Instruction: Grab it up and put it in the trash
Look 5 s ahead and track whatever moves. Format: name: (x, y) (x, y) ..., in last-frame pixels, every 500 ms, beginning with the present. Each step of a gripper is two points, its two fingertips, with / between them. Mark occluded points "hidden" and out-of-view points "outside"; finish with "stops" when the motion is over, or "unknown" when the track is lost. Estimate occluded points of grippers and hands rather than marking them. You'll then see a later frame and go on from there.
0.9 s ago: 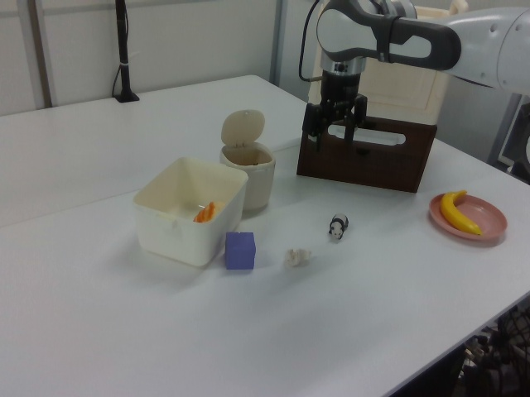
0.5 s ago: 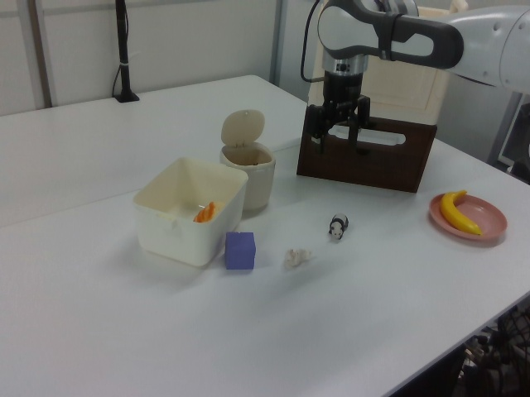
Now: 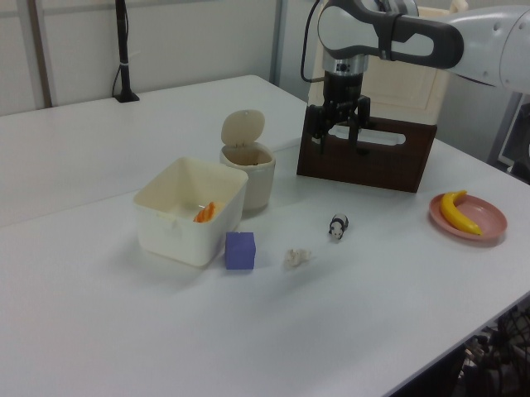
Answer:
crumpled white paper: (297, 257) (297, 257) (297, 257) (297, 258) (295, 259) (291, 230) (289, 152) (272, 155) hidden hidden hidden
gripper: (351, 144)/(320, 153) (350, 146)/(322, 153) (323, 194)/(297, 206) (304, 229)/(280, 243) (297, 255)/(283, 266) (287, 233)/(283, 237) (284, 152)/(280, 154) (274, 144)/(268, 144) (280, 142)/(257, 141) (298, 150)/(265, 153) (347, 143)/(316, 148)

